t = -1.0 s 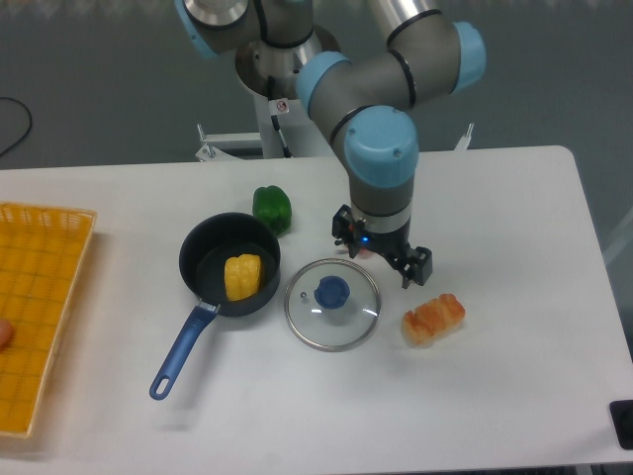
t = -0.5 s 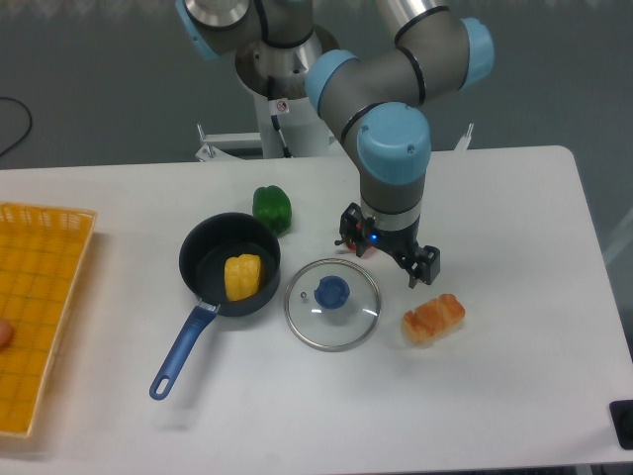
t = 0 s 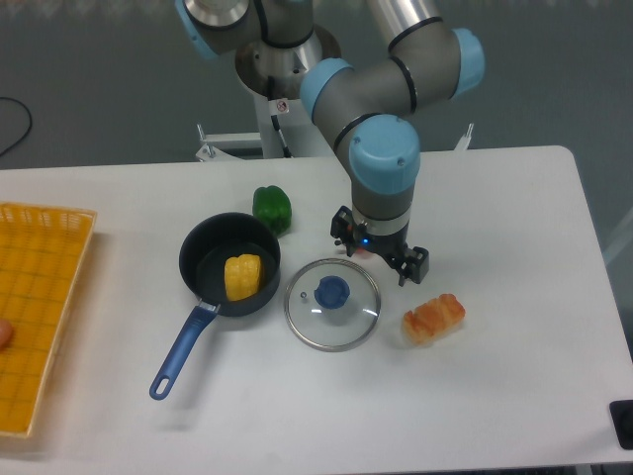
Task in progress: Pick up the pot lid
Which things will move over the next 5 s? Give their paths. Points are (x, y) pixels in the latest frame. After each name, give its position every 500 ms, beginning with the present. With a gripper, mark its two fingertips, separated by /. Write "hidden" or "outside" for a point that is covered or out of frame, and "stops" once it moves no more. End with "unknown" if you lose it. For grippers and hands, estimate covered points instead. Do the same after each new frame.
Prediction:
gripper: (403, 280)/(355, 253) (377, 290)/(333, 261) (363, 300)/(323, 270) (357, 312)/(316, 284) (354, 309)/(315, 280) (356, 307)/(317, 279) (352, 307)/(317, 282) (351, 306)/(322, 285) (347, 304)/(328, 290) (347, 304)/(332, 294) (352, 310)/(335, 300)

